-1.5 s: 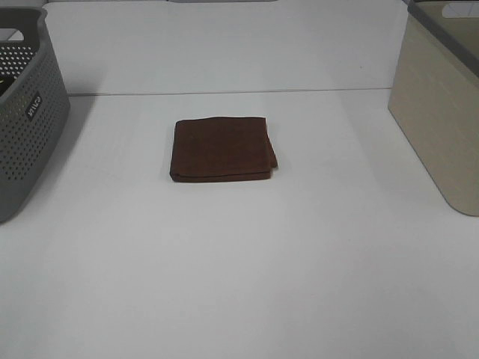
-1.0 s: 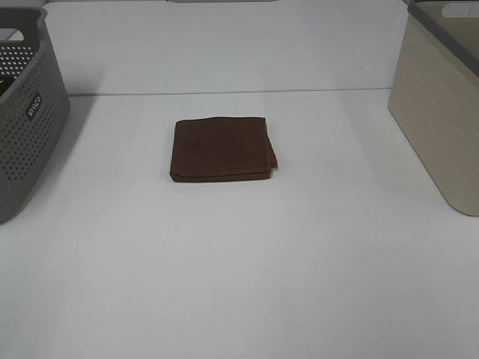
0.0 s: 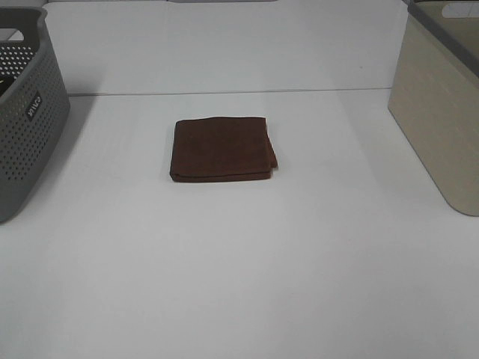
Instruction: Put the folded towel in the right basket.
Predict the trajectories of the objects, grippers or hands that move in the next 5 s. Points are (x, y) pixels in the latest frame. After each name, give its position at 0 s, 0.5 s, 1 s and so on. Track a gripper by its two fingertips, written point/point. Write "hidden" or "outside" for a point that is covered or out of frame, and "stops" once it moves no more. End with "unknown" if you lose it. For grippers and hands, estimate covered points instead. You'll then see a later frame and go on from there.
black robot gripper: outside outside outside outside outside outside outside outside (281, 90)/(311, 98) (268, 120)/(299, 129) (255, 142)/(285, 152)

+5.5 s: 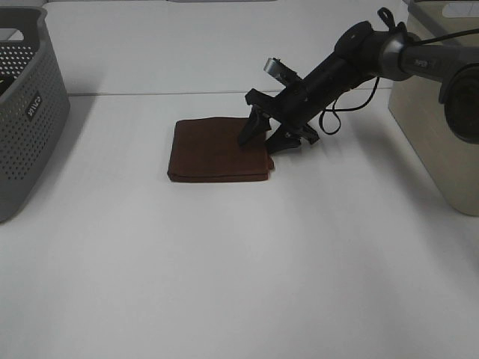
folded brown towel: (219, 150) (221, 148) (239, 117) (301, 44) (372, 14) (442, 32) hidden hidden hidden hidden hidden
black robot gripper: (240, 145)/(268, 153) (248, 149)/(256, 150) (252, 98)/(260, 100) (267, 55)/(274, 58) outside outside outside outside outside outside outside

